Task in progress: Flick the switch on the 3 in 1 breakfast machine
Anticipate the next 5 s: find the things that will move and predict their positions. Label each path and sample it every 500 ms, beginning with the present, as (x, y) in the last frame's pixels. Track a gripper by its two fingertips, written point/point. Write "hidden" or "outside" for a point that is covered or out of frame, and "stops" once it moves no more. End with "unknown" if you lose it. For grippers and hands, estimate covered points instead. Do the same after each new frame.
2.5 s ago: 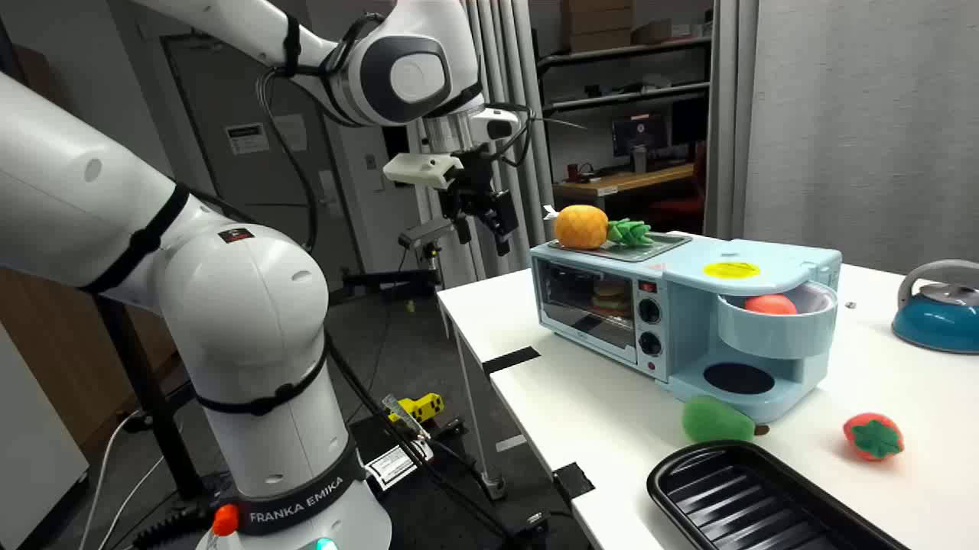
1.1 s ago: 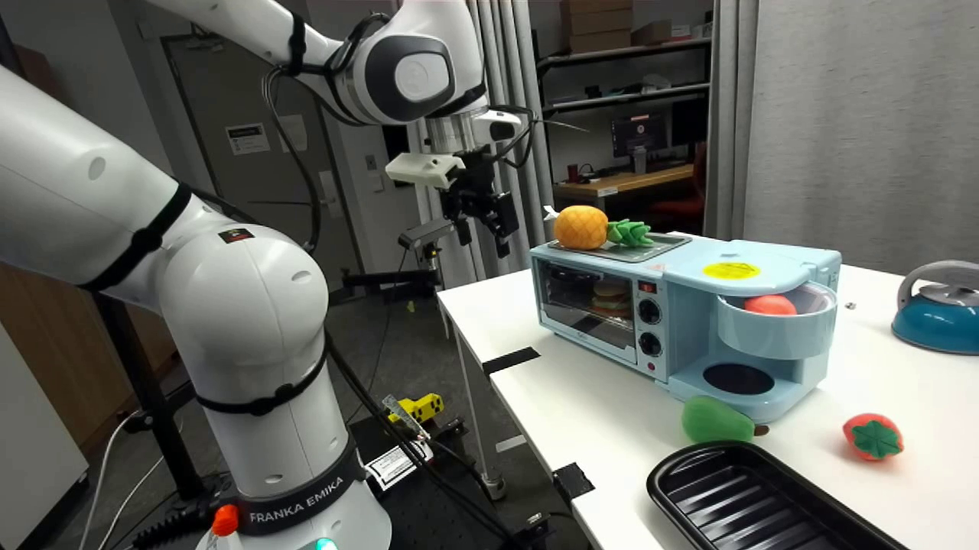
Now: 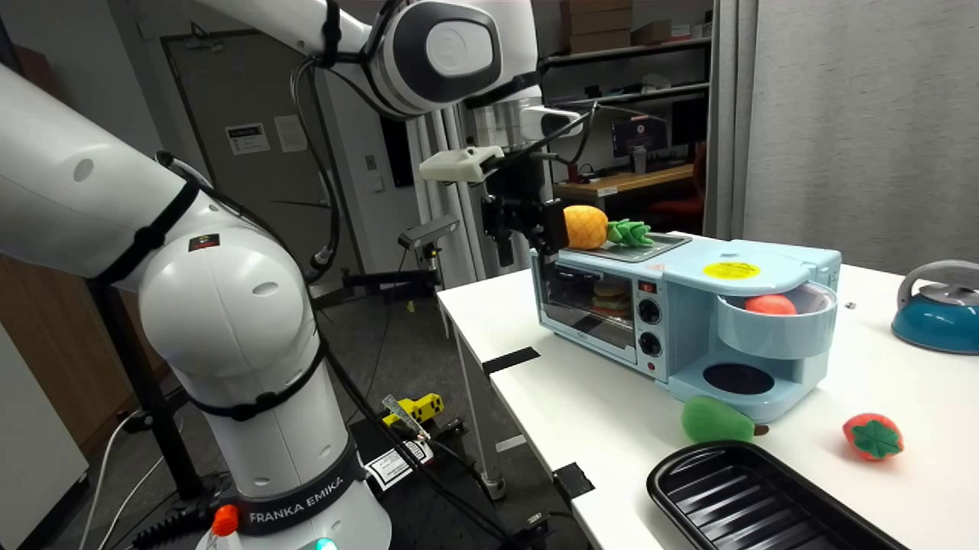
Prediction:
gripper: (548, 277)/(509, 265) (590, 288)/(545, 275) (612, 307)/(566, 292) (613, 306)/(566, 292) (610, 305)/(566, 289) (619, 304)/(577, 288) (617, 298)/(598, 292) (616, 290)/(615, 290) (621, 292)/(621, 292) (629, 294)/(629, 294) (638, 292)/(637, 292)

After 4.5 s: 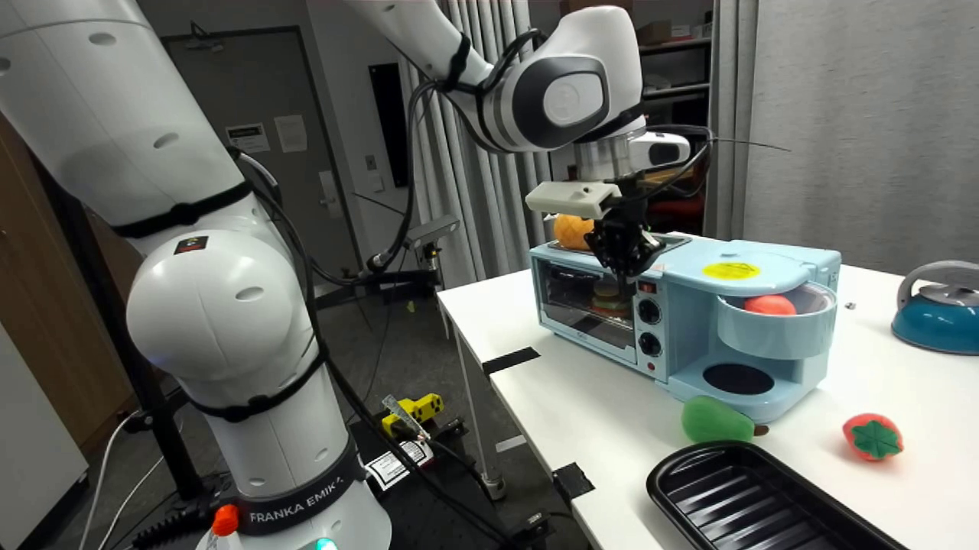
light blue breakfast machine: (688, 319) (688, 319) (688, 319) (691, 318) (698, 316) (705, 313) stops
gripper: (628, 294)/(628, 294) (637, 292)/(637, 292) (639, 293)/(639, 293) (644, 292)/(644, 292) (653, 290)/(653, 290) (669, 291)/(669, 291) (704, 289)/(703, 289) (710, 289)/(709, 288) (694, 278)/(694, 278) (667, 256)/(666, 256) (665, 225)/(639, 222)

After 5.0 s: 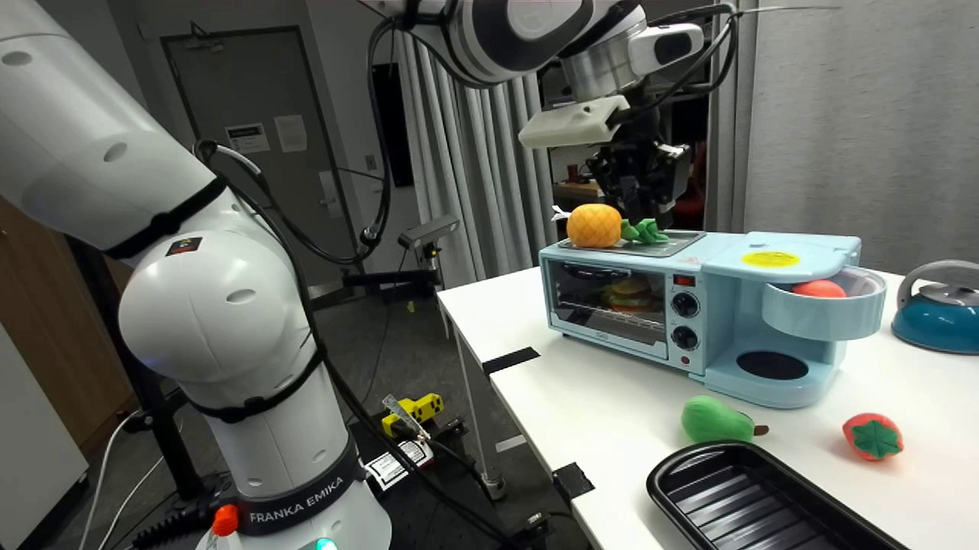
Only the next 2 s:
gripper: (665, 225)/(639, 222) (667, 217)/(613, 212) stops

